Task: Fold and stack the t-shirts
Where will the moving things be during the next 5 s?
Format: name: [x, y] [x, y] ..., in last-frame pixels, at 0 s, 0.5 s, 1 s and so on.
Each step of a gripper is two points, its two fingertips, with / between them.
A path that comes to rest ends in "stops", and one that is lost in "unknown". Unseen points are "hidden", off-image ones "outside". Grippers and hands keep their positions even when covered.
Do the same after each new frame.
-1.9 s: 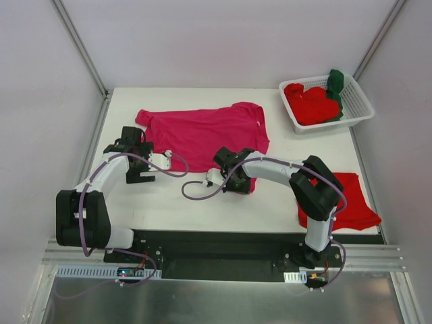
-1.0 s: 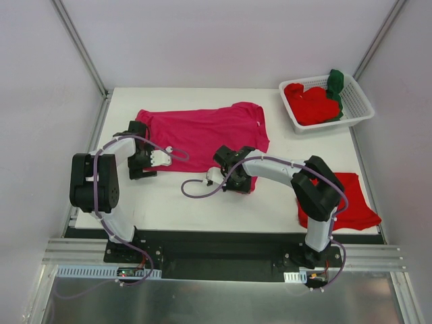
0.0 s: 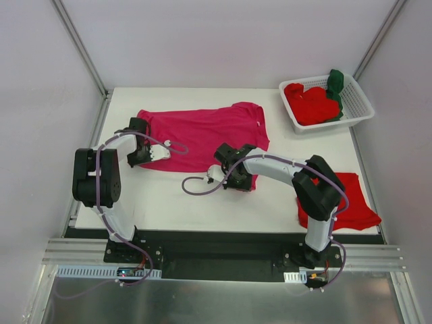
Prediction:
pink t-shirt: [206, 140] [204, 135] [199, 129] [194, 131] [190, 120] [197, 101] [198, 72] [194, 71] [191, 75] [191, 64] [192, 63]
robot's left gripper: [134, 163]/[134, 164] [131, 140]/[132, 141] [116, 126]/[117, 127] [101, 120]/[102, 121] [82, 98]/[83, 99] [72, 39]/[72, 39] [62, 16]/[63, 17] [47, 54]/[48, 54] [52, 40]/[53, 41] [41, 2]/[42, 2] outside
robot's right gripper: [246, 190]/[246, 190] [249, 169]/[249, 168] [256, 131]/[256, 131] [269, 85]/[269, 85] [280, 54]/[280, 54] [310, 34]/[310, 34] outside [341, 23]/[342, 23] [336, 4]/[336, 3] outside outside

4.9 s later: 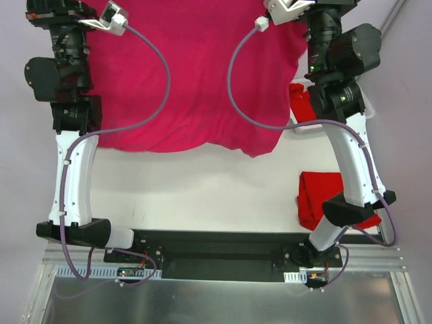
pink t-shirt: [191, 64] [198, 58] [200, 57] [206, 63] [207, 78] [208, 54] [206, 47] [206, 65] [210, 88] [213, 58] [217, 66]
robot's left gripper: outside outside [79, 15]/[79, 16] [79, 20]/[80, 21] [74, 2]/[75, 2] [73, 12]/[74, 13] outside outside outside outside outside
robot's right gripper: outside outside [330, 9]/[330, 8] [341, 25]/[341, 24] [344, 19]/[344, 19] [353, 10]/[353, 10] outside outside [341, 4]/[341, 4] outside [351, 0]/outside

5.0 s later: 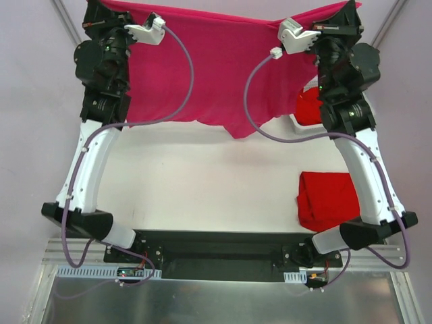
pink t-shirt: [217, 67] [216, 59] [213, 114] [227, 82] [232, 68] [222, 87] [218, 117] [225, 117] [228, 69] [221, 45] [216, 114]
robot's left gripper: outside outside [62, 11]/[63, 12] [132, 9]/[133, 10] [134, 11]/[135, 12] [122, 40]/[122, 41] [88, 33]/[89, 34] [132, 51]/[132, 52] [140, 10]/[140, 10] [105, 12]/[105, 12] [116, 73]/[116, 74]
robot's right gripper: [351, 0]/outside outside [381, 9]/[381, 8] [318, 21]/[318, 21] [327, 16]/[327, 16] [325, 58]/[326, 58] [348, 32]/[348, 31] [318, 44]/[318, 44] [304, 17]/[304, 17] [324, 3]/[324, 2] [318, 60]/[318, 60]

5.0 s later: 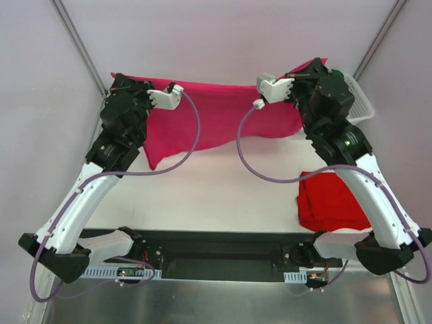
pink t-shirt: [216, 113] [206, 123] [224, 151] [218, 96] [219, 43] [225, 128] [209, 155] [217, 157] [222, 74] [213, 65] [210, 104]
robot's left gripper: [117, 73]/[118, 73] [67, 59]/[68, 59] [131, 87]/[132, 87] [138, 26]/[138, 27] [100, 2]/[101, 3] [135, 124]/[135, 124] [100, 102]/[101, 103] [132, 102]/[133, 102] [135, 22]/[135, 23] [87, 28]/[87, 28] [110, 69]/[111, 70]
robot's right gripper: [316, 58]/[316, 58] [349, 53]/[349, 53] [318, 64]/[318, 64] [295, 37]/[295, 37] [338, 6]/[339, 5] [310, 117]/[310, 117] [327, 98]/[327, 98] [306, 83]/[306, 82] [300, 39]/[300, 39] [329, 26]/[329, 26] [317, 62]/[317, 62]

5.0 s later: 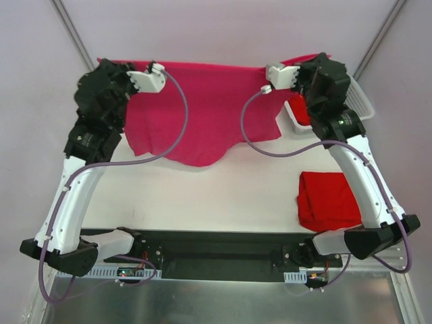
pink t-shirt: [209, 108] [203, 87] [206, 103] [216, 143] [215, 105] [211, 63] [192, 170] stops
robot's left gripper: [102, 58]/[103, 59] [70, 28]/[71, 29] [67, 54]/[68, 55] [128, 82]/[129, 83] [150, 31]/[151, 32] [97, 0]/[98, 1] [142, 154]/[148, 182] [142, 162]/[154, 185] [151, 110]/[169, 126] [133, 127]/[153, 139] [116, 161]/[139, 170]
robot's right gripper: [322, 53]/[322, 53] [341, 22]/[341, 21] [355, 36]/[355, 36] [318, 75]/[318, 75] [288, 44]/[288, 43] [316, 23]/[316, 22] [304, 153]/[303, 125] [298, 159]/[302, 131] [270, 118]/[281, 89] [247, 139]/[255, 116] [222, 150]/[223, 129]

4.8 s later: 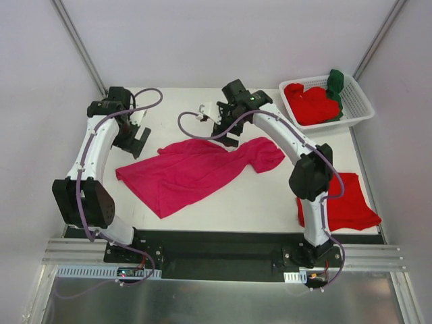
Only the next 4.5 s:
pink t-shirt: [193, 172] [193, 172] [193, 172] [194, 171] [196, 164] [202, 152] [207, 144] stops
robot's left gripper: [111, 147]/[136, 157] [116, 169]/[140, 175] [114, 157]/[137, 164] [117, 157]/[139, 164] [118, 166]/[140, 173] [123, 169]/[145, 177] [140, 154]/[159, 166] [148, 122]/[166, 134] [169, 134]/[181, 149] [171, 139]/[181, 155]
robot's right gripper: [227, 145]/[230, 124] [210, 149]/[211, 129] [204, 145]/[207, 125] [199, 154]/[200, 137] [201, 143]/[202, 131] [213, 126]/[213, 125] [221, 124]/[227, 106] [251, 111]/[262, 91] [269, 148]/[276, 127] [268, 148]/[276, 128]

